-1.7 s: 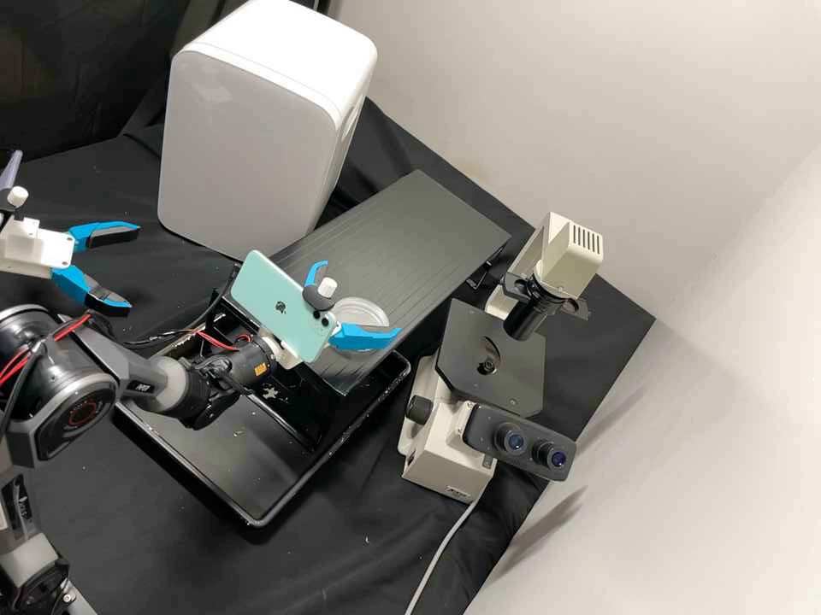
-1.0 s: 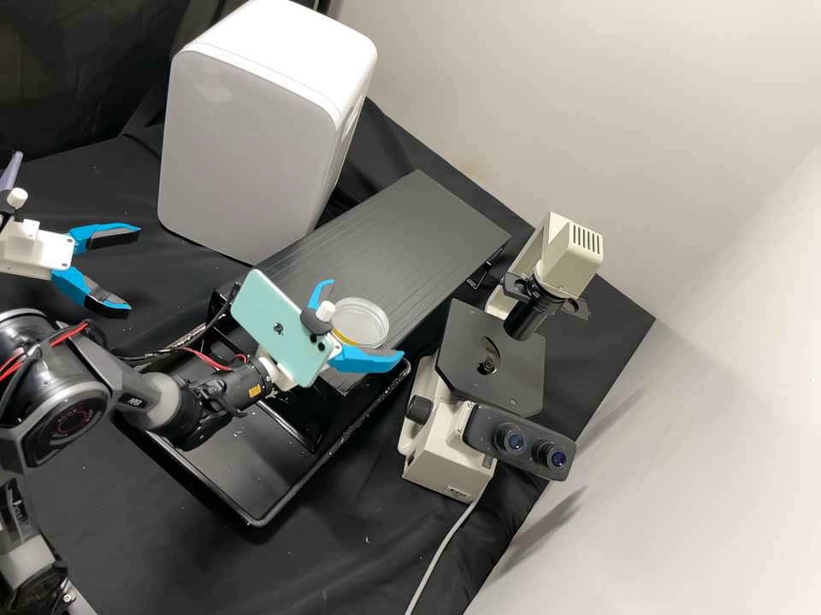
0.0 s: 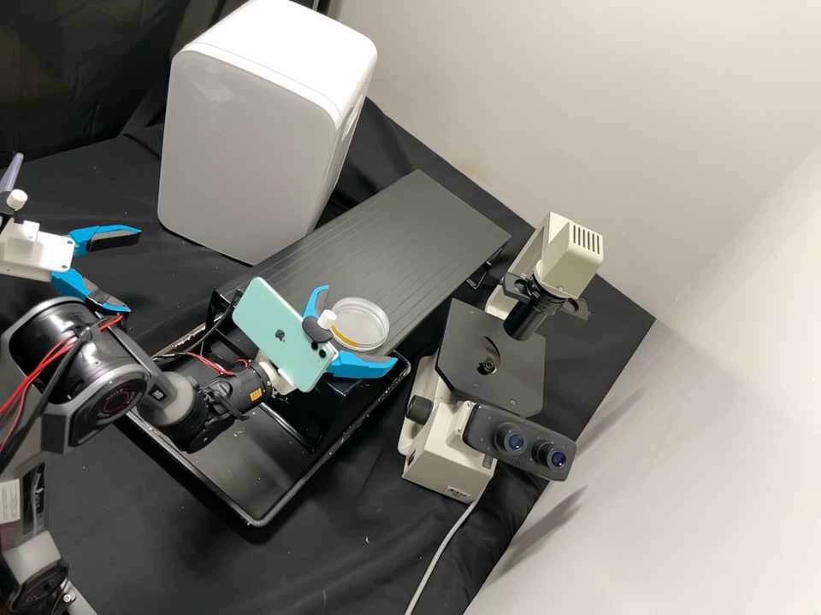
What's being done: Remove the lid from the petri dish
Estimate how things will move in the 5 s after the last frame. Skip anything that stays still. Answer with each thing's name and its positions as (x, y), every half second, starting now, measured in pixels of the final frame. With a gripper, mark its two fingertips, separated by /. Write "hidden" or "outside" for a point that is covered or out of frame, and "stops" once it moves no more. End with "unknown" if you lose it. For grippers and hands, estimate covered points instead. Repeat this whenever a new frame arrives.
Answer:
clear petri dish lid: (359, 322) (359, 322) (359, 322) (359, 322) (359, 322) (359, 322) (362, 322) (362, 321) (362, 313) (363, 306) (361, 305)
clear petri dish base: (358, 327) (358, 327) (358, 327) (358, 327) (358, 327) (358, 327) (361, 327) (361, 326) (361, 318) (361, 311) (360, 310)
robot's right gripper: (391, 364)/(324, 291) (394, 357)/(325, 288) (397, 359)/(329, 292) (397, 358)/(329, 291) (392, 347)/(341, 297) (391, 346)/(340, 296) (390, 337)/(338, 287) (392, 325)/(337, 275) (381, 339)/(328, 291) (387, 349)/(316, 285) (388, 349)/(316, 284)

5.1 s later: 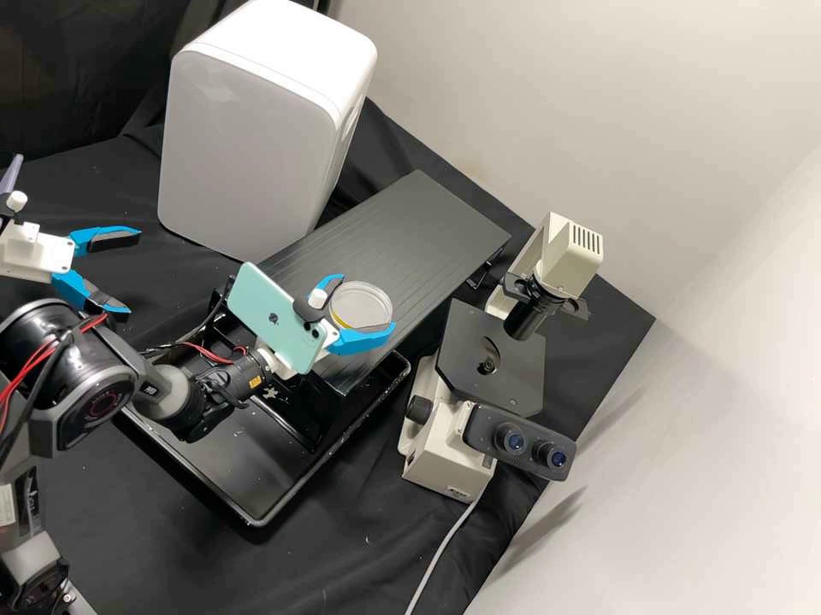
robot's right gripper: (390, 329)/(336, 279) (381, 339)/(328, 291) (388, 349)/(316, 284) (388, 350)/(318, 284) (392, 352)/(324, 280) (393, 340)/(344, 285) (397, 351)/(330, 277) (396, 354)/(329, 282) (392, 347)/(337, 287) stops

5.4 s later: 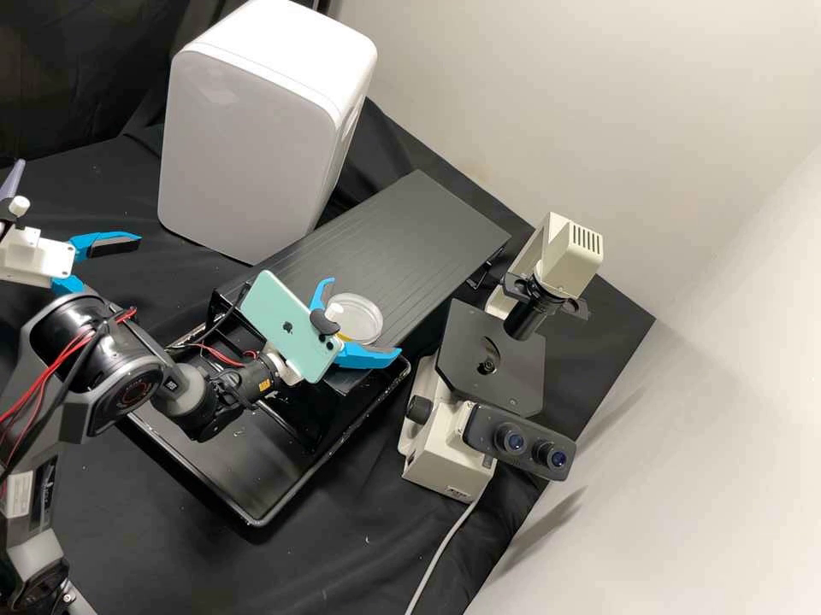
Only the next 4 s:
clear petri dish lid: (353, 316) (353, 317) (357, 319) (359, 319) (359, 319) (361, 315) (355, 301) (337, 282) (326, 274)
robot's right gripper: (396, 354)/(329, 283) (391, 343)/(341, 290) (391, 343)/(341, 290) (391, 343)/(341, 289) (393, 335)/(342, 280) (365, 295)/(309, 244) (355, 298)/(300, 249) (359, 309)/(284, 244) (360, 310)/(285, 246)

